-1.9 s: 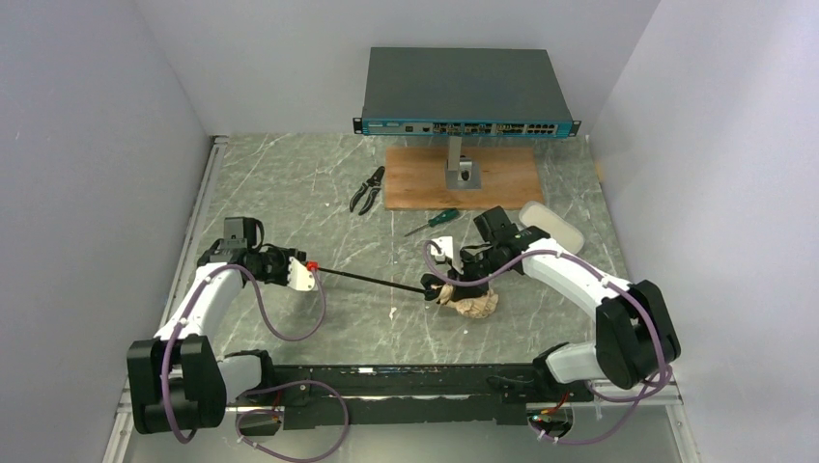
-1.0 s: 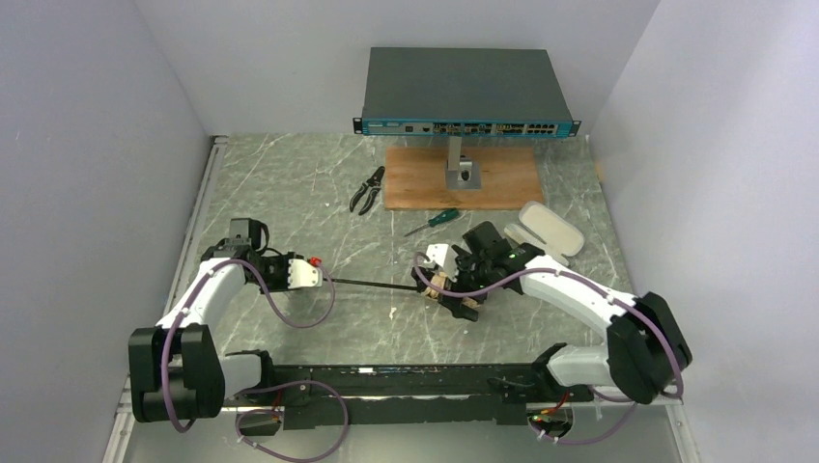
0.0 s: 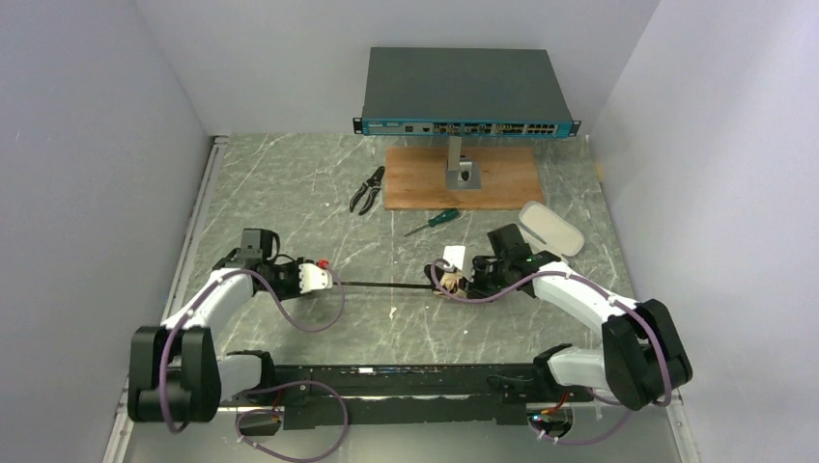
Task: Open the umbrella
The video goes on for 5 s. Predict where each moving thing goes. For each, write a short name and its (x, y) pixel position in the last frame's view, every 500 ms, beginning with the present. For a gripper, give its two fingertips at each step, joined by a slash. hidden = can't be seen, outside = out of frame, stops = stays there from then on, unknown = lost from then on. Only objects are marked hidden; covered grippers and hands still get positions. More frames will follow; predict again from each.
beige and black folding umbrella: (404, 285) (413, 284) (415, 281) (416, 284) (417, 290) (415, 281) (419, 286) (416, 274) (421, 283) (419, 295) (417, 300)
robot's left gripper: (305, 280)/(305, 290) (314, 278)/(314, 287) (312, 278)/(313, 287) (327, 268)/(324, 295) (359, 278)/(355, 293) (317, 253)/(316, 262) (356, 271)/(352, 285) (320, 248)/(319, 260) (323, 225)/(331, 262) (303, 232)/(325, 259) (303, 240)/(323, 261)
robot's right gripper: (471, 295)/(473, 285) (470, 309)/(475, 276) (458, 293)/(461, 280) (457, 301)/(459, 290) (453, 307)/(455, 296) (451, 284)/(453, 272) (464, 301)/(467, 290) (460, 284)/(462, 273) (470, 300)/(472, 289) (470, 310)/(471, 300) (470, 313)/(470, 301)

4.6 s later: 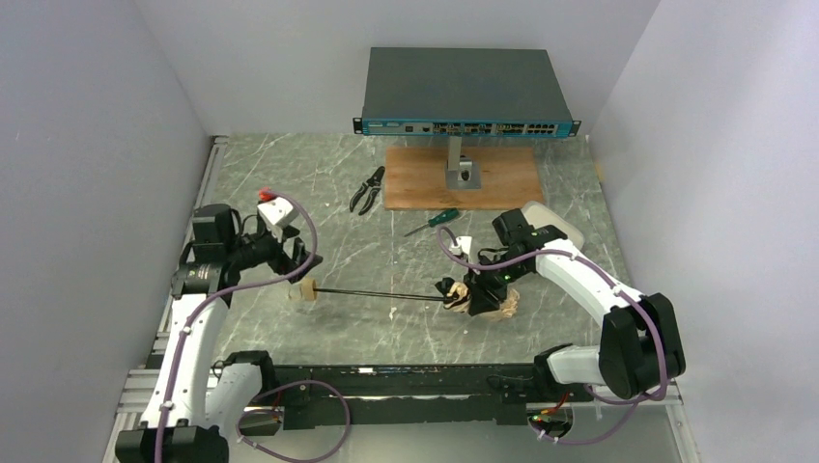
beige and black folding umbrella: (418, 297) (417, 301) (415, 294) (411, 292) (402, 288) (389, 282) (373, 275) (364, 263) (358, 271) (362, 260) (382, 258)
robot's left gripper: (301, 233)/(323, 258) (304, 243)/(323, 263) (313, 252)/(327, 273) (349, 253)/(353, 288) (382, 270)/(376, 295) (377, 284)/(377, 286) (367, 290)/(367, 292) (360, 262)/(360, 264) (348, 256)/(347, 258) (349, 240)/(345, 276) (357, 227)/(362, 271)
robot's right gripper: (470, 311)/(472, 301) (470, 313)/(470, 302) (471, 312)/(471, 300) (461, 308)/(461, 298) (446, 306)/(446, 300) (442, 304)/(442, 288) (452, 278)/(462, 242) (445, 266)/(454, 234) (425, 295)/(426, 268) (428, 287)/(429, 282) (451, 254)/(452, 245)

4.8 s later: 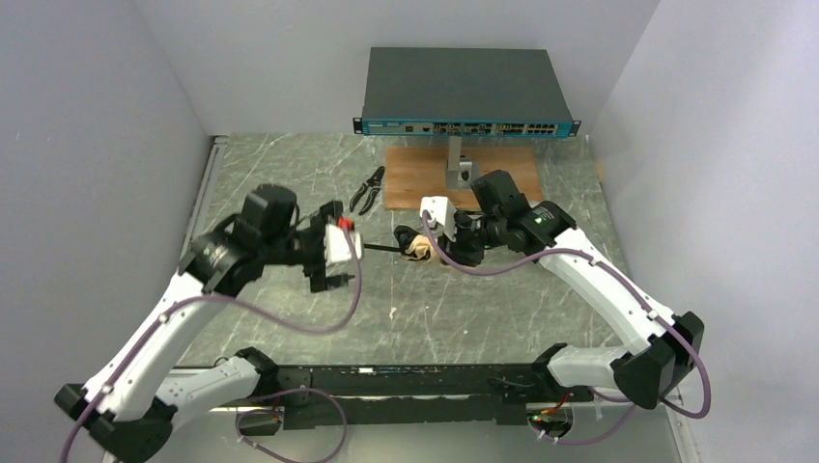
beige and black folding umbrella: (372, 247) (402, 281) (390, 289) (383, 292) (401, 286) (417, 267) (413, 250) (402, 246) (394, 249) (391, 260) (392, 266)
robot's left gripper: (352, 231)/(355, 276) (347, 236)/(352, 280) (367, 245)/(373, 280) (397, 268)/(399, 297) (389, 253)/(394, 280) (392, 226)/(398, 256) (417, 234)/(422, 258) (421, 255)/(421, 255) (407, 250)/(407, 250) (400, 267)/(400, 267) (402, 269)/(402, 269)
robot's right gripper: (442, 259)/(443, 251) (467, 267)/(465, 258) (443, 264)/(442, 259) (422, 259)/(420, 255) (440, 262)/(438, 258) (472, 251)/(469, 245) (466, 238)/(465, 233) (470, 250)/(472, 221) (458, 260)/(470, 219) (438, 219)/(442, 212) (426, 258)/(428, 251)

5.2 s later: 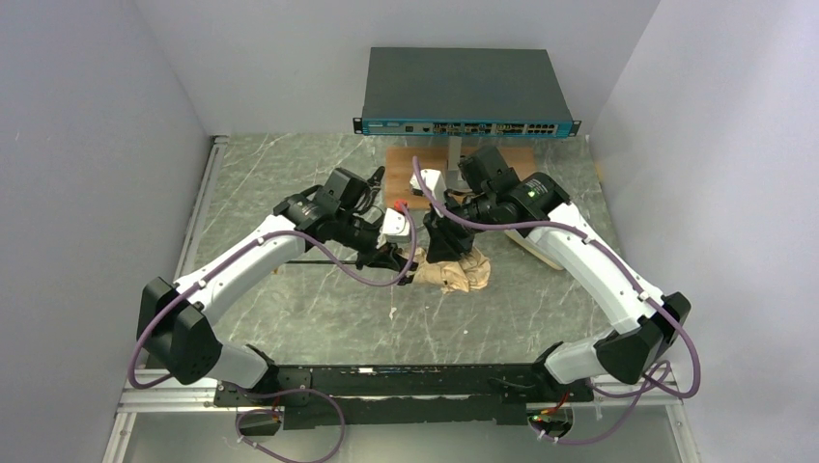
beige and black folding umbrella: (394, 266) (390, 262) (388, 238) (383, 241) (390, 252) (386, 244) (382, 235) (377, 226) (381, 241) (384, 250) (385, 255)
robot's left gripper: (403, 267)/(403, 267) (403, 263)/(403, 263) (400, 240)/(400, 240) (394, 240)/(394, 240) (400, 250)/(400, 250) (400, 253)/(400, 253) (400, 237)/(400, 237) (390, 227)/(390, 227) (396, 253)/(396, 253) stops
robot's right gripper: (427, 259)/(429, 253) (431, 257)/(431, 256) (434, 262)/(434, 262) (433, 259)/(434, 242) (421, 238)/(425, 215) (429, 249)/(430, 243) (429, 248)/(429, 248) (438, 269)/(438, 259) (417, 242)/(418, 215) (422, 267)/(420, 235) (427, 257)/(426, 224)

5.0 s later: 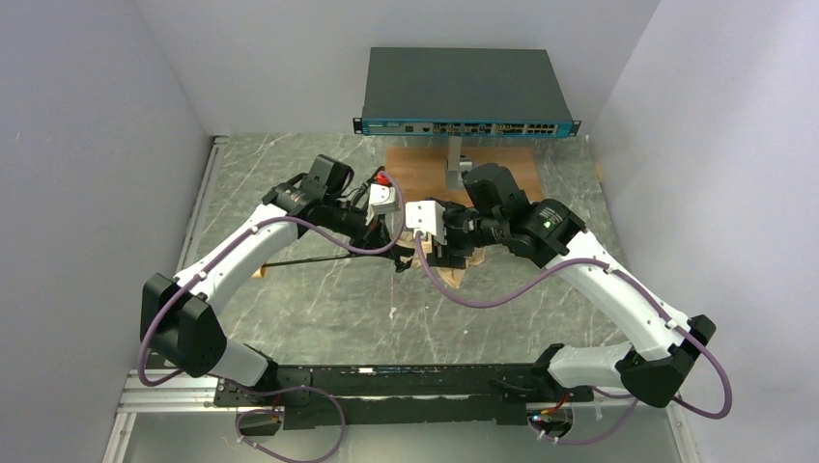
beige and black folding umbrella: (385, 255) (381, 242) (378, 229) (377, 226) (373, 221) (356, 246) (366, 261) (376, 278) (376, 277) (401, 268) (413, 260)
robot's left gripper: (397, 256)/(397, 256) (398, 255)/(398, 255) (394, 228)/(394, 228) (391, 224)/(391, 224) (371, 229)/(371, 229) (367, 246)/(367, 246) (379, 269)/(379, 269) (381, 283)/(381, 283) (391, 282)/(371, 283) (391, 245)/(366, 274) (354, 197)/(369, 240)
robot's right gripper: (427, 258)/(426, 226) (426, 250)/(426, 249) (430, 254)/(430, 253) (449, 280)/(448, 261) (458, 254)/(474, 218) (408, 184)/(431, 154) (341, 198)/(354, 171) (322, 215)/(327, 199) (324, 203)/(324, 202) (377, 190)/(377, 189) (408, 211)/(409, 210)

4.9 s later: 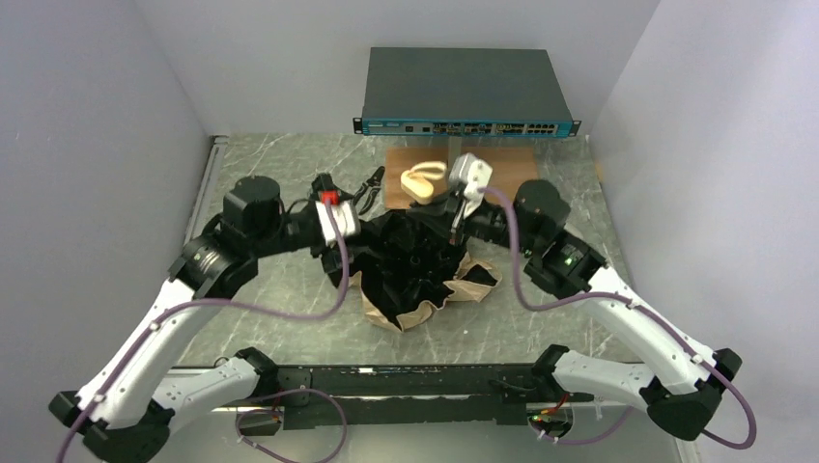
beige and black folding umbrella: (412, 260) (422, 260) (421, 236) (414, 235) (413, 246) (413, 247) (412, 247) (412, 246) (385, 244) (371, 228) (358, 214)
robot's left gripper: (356, 200)/(368, 246) (383, 243)/(388, 277) (409, 226)/(414, 239) (395, 236)/(399, 246) (398, 211)/(406, 235) (400, 243)/(405, 255) (400, 214)/(411, 244) (411, 207)/(412, 208) (389, 208)/(389, 209) (382, 186)/(383, 187) (395, 201)/(396, 202)
robot's right gripper: (408, 205)/(408, 204) (409, 212)/(409, 211) (402, 172)/(403, 171) (401, 136)/(402, 135) (393, 171)/(393, 170) (386, 154)/(387, 153) (405, 148)/(406, 147) (395, 167)/(415, 139) (458, 157)/(497, 129) (455, 193)/(485, 165) (450, 208)/(473, 181)

